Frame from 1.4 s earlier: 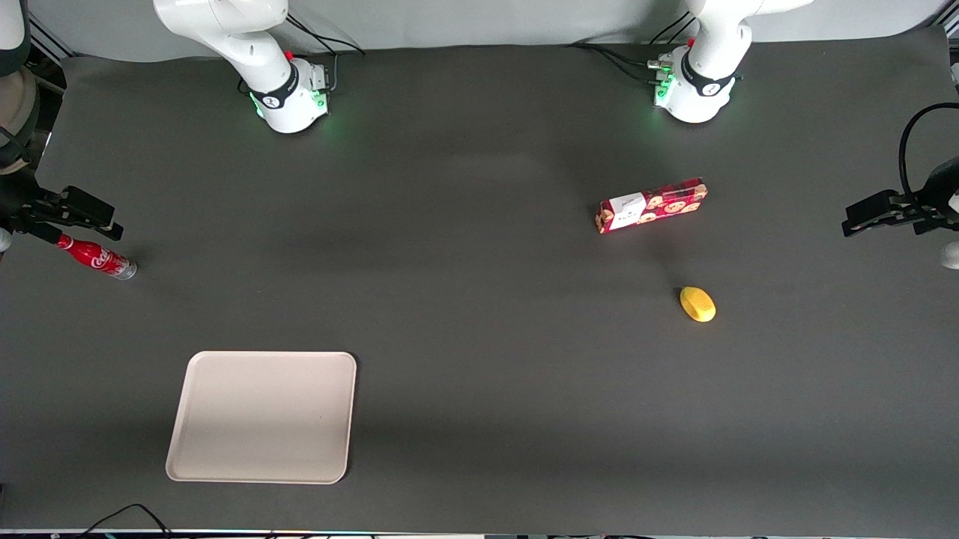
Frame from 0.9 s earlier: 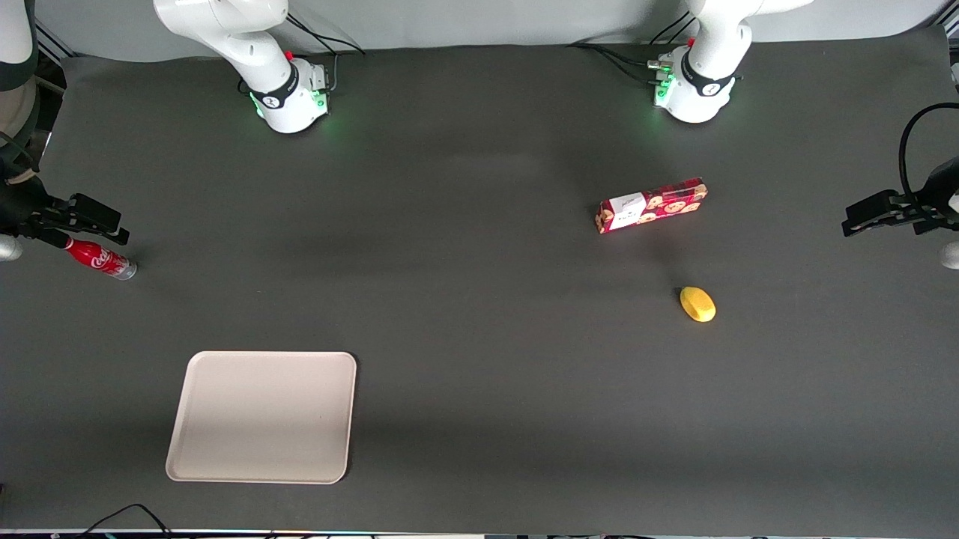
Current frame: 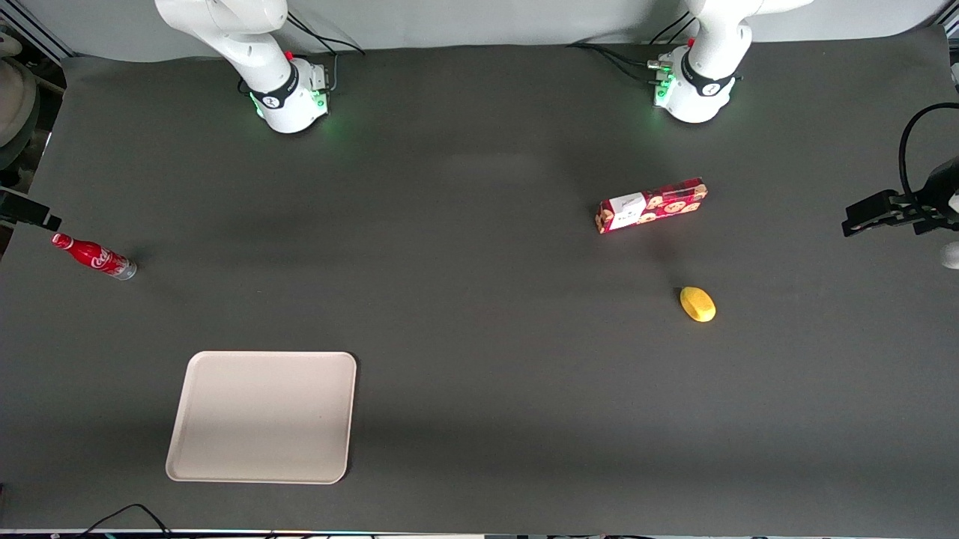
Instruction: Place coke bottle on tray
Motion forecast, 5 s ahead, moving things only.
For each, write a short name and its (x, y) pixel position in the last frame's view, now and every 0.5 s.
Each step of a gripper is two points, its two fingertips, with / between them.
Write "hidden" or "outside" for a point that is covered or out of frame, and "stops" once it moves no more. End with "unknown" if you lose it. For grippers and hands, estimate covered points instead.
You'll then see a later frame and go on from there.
red coke bottle: (99, 258) (99, 258) (99, 258) (99, 258) (99, 258) (99, 258) (99, 258) (98, 258) (94, 257) (66, 249) hidden
gripper: (7, 216)/(58, 225) (6, 212)/(51, 225) (19, 201)/(57, 215) (34, 218)/(68, 231) (46, 236)/(82, 248) (49, 238)/(85, 250) (52, 239)/(85, 251) (58, 239)/(82, 248) (67, 242)/(79, 247) (30, 234)/(41, 238) outside

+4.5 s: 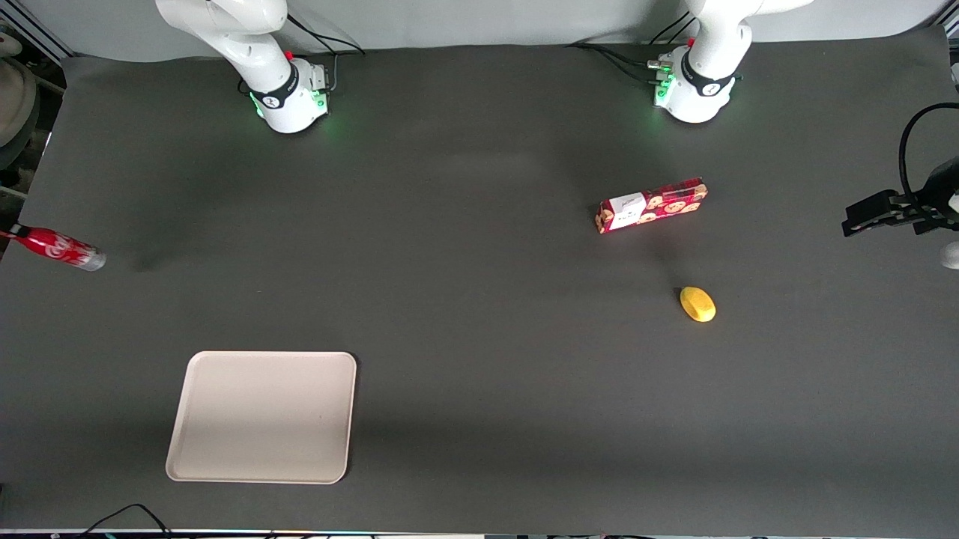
red coke bottle: (58, 247) hidden (21, 250) (54, 295) (123, 361) (172, 388) (182, 390) stops
gripper: (18, 231)/(30, 235) outside outside (5, 279)/(21, 282) (86, 350)/(99, 354) (152, 380)/(165, 384) (150, 378)/(163, 382) (140, 375)/(167, 384) (127, 372)/(164, 385) (74, 310)/(113, 325) (81, 230)/(120, 241)

